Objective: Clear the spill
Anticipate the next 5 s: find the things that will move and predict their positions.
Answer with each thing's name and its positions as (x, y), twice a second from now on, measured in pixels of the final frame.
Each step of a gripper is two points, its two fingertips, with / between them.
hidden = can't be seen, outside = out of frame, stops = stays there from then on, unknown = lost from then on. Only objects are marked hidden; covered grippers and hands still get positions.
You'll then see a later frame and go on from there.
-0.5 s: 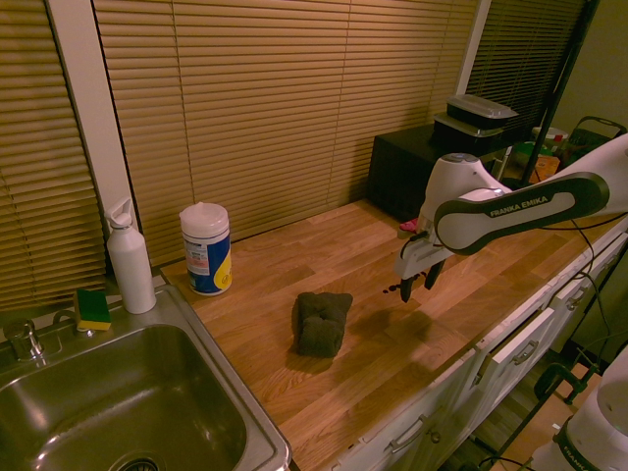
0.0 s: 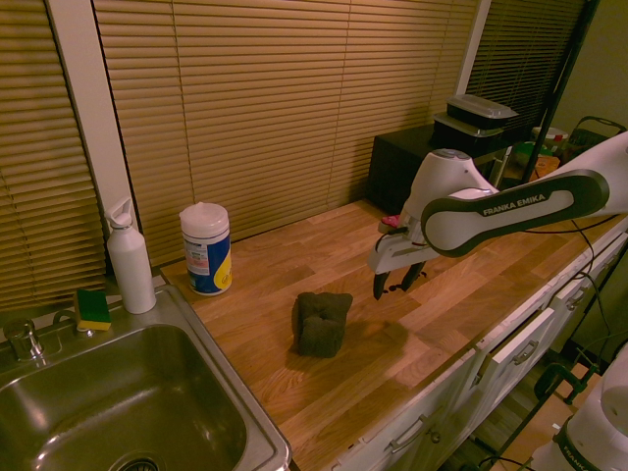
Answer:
dark gray cloth: (321, 324) (321, 324) (321, 324) (321, 324) (322, 324) (328, 318) (351, 303) (383, 292) (399, 279) (414, 269) (424, 264)
gripper: (404, 292)/(379, 300) (354, 303)/(323, 311) (337, 317)/(305, 325) (337, 319)/(305, 328) (335, 320)/(315, 328) (337, 313)/(328, 317) (360, 300)/(351, 303) (396, 291)/(388, 293) (412, 282)/(404, 283) (435, 270)/(427, 269) (436, 269)/(428, 268)

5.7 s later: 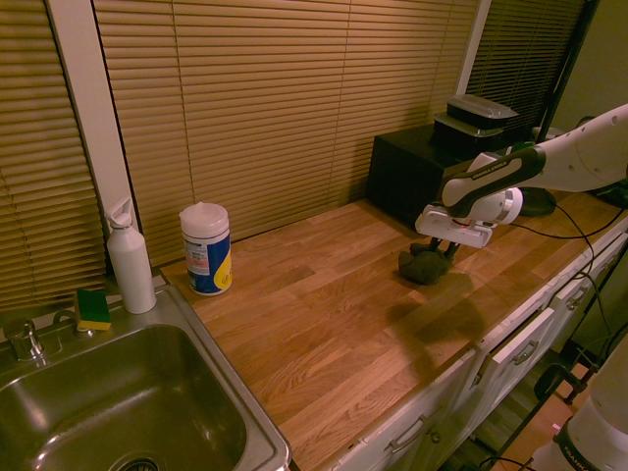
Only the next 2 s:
dark gray cloth: (424, 264) (376, 286) (356, 301) (338, 315) (322, 328)
gripper: (436, 269)/(428, 268) (384, 284)/(375, 284) (346, 297)/(337, 299) (329, 313)/(320, 316) (331, 316)/(322, 319)

